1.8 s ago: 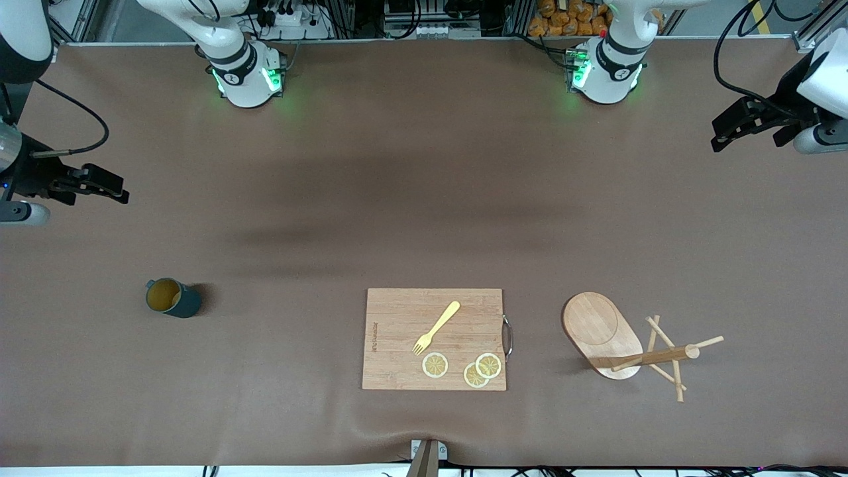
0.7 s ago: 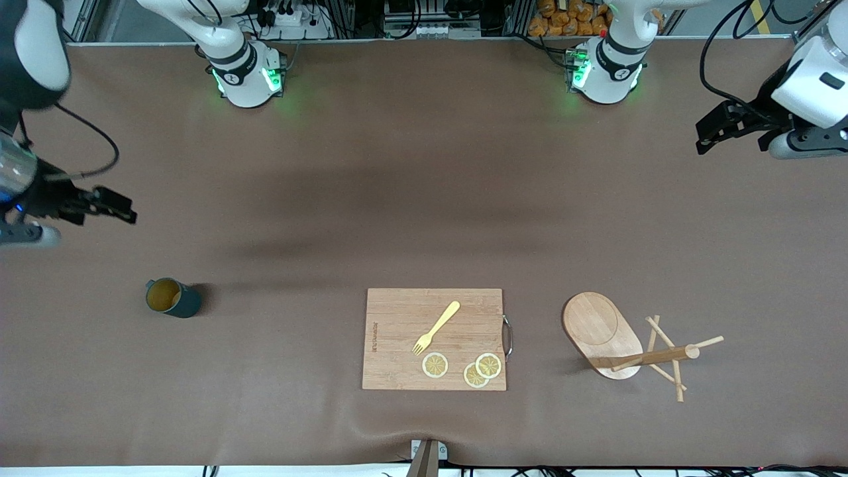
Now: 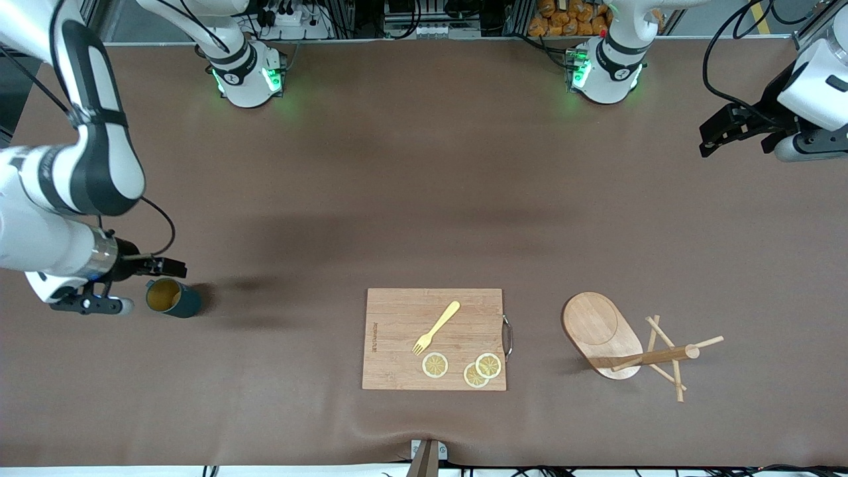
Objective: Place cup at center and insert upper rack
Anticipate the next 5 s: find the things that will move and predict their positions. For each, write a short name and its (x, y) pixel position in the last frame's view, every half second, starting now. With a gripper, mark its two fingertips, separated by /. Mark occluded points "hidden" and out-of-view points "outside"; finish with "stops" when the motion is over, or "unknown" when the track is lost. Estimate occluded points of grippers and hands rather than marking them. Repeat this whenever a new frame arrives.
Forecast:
dark teal mug: (172, 298) (172, 298) (172, 298) (175, 299) (174, 301) (194, 298) (290, 256) hidden (413, 170) (420, 173) (428, 172)
robot's right gripper: (141, 270)/(181, 272) (148, 281)/(185, 286) (159, 294)/(194, 300) (172, 298)/(189, 301) (179, 302)/(181, 303) (202, 298)/(203, 298) (294, 258)/(295, 259) (389, 194)/(391, 194) (422, 162)/(424, 163) (431, 174)/(433, 174) (442, 168)/(443, 169)

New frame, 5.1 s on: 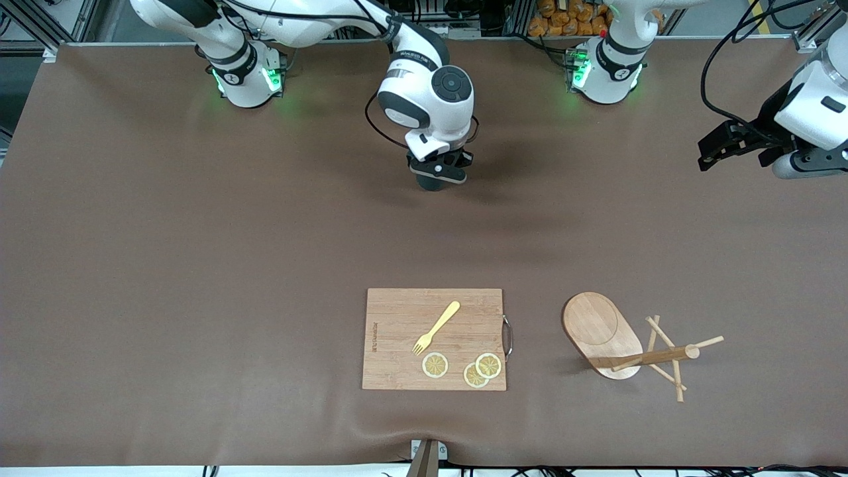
robot's left gripper: (703, 167)/(758, 162) (703, 168)/(759, 164) (690, 167)/(746, 164) (658, 161)/(714, 157) (571, 141)/(624, 132) (525, 140)/(575, 129) (462, 125)/(507, 111) (413, 129)/(449, 110) (396, 144)/(426, 123) (394, 153)/(420, 133) (400, 162)/(422, 141)
robot's right gripper: (444, 168)/(445, 169) (443, 173)/(447, 174) (434, 174)/(457, 181) (407, 183)/(443, 193) (344, 214)/(385, 222) (231, 226)/(276, 229) (116, 216)/(165, 215) (78, 209)/(128, 206) (53, 195)/(106, 193) stops

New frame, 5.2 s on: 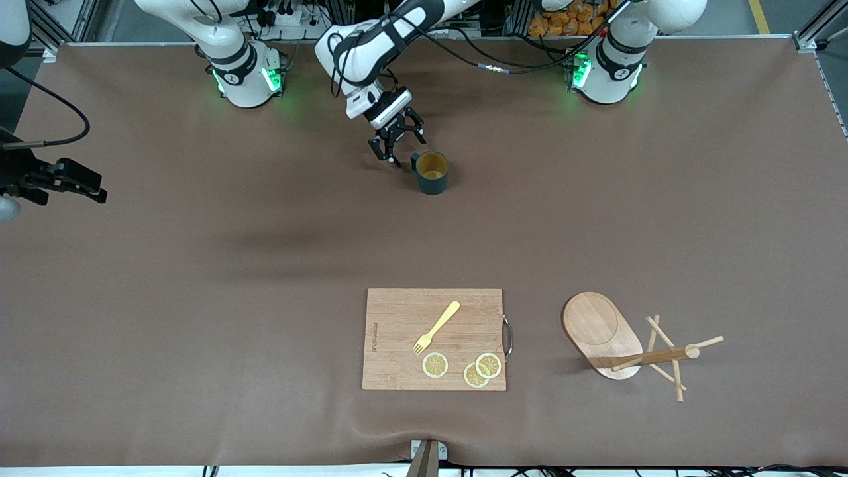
dark teal mug: (431, 172) (431, 172) (431, 173) (431, 174) (427, 177) (436, 182) (469, 200) (501, 218) (534, 238) (568, 259) (593, 279)
robot's left gripper: (401, 165)/(423, 143) (407, 171)/(425, 152) (412, 171)/(425, 158) (417, 168)/(421, 164) (410, 174)/(415, 169) (411, 171)/(416, 164) (440, 181)/(444, 173) (483, 204)/(488, 195) (528, 229)/(532, 220) (572, 250)/(574, 240) (610, 277)/(610, 266)

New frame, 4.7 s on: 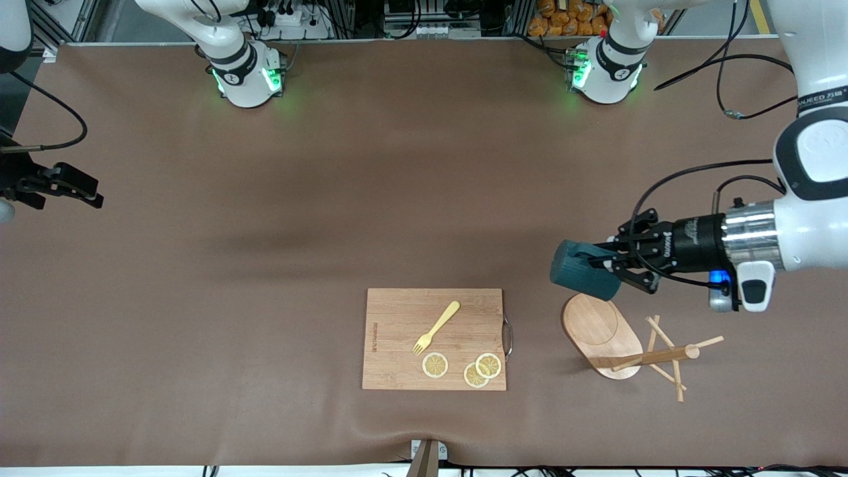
dark teal mug: (586, 269) (600, 289) (618, 299) (636, 299) (640, 304) (641, 308) (640, 311) (641, 315) (645, 318) stops
robot's left gripper: (590, 262)/(591, 251) (615, 286)/(615, 275) (624, 296)/(624, 286) (652, 290)/(652, 281) (657, 294)/(656, 285) (659, 299)/(657, 290) (658, 302)/(656, 293) (658, 305)/(655, 297) (662, 308)/(659, 301) (667, 310)/(664, 303) (669, 317)/(661, 299)

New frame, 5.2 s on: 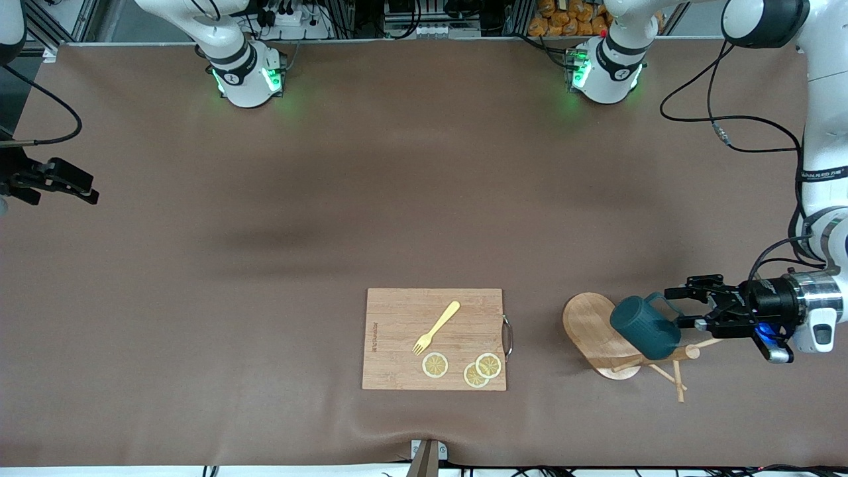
robot's left gripper: (680, 323)/(667, 296) (714, 312)/(700, 285) (726, 276)/(726, 255) (697, 235)/(729, 223) (696, 207)/(745, 198) (707, 188)/(760, 183) (719, 198)/(774, 193) (725, 188)/(780, 183) (736, 182)/(791, 175) (729, 172)/(785, 166) (723, 160)/(778, 155)

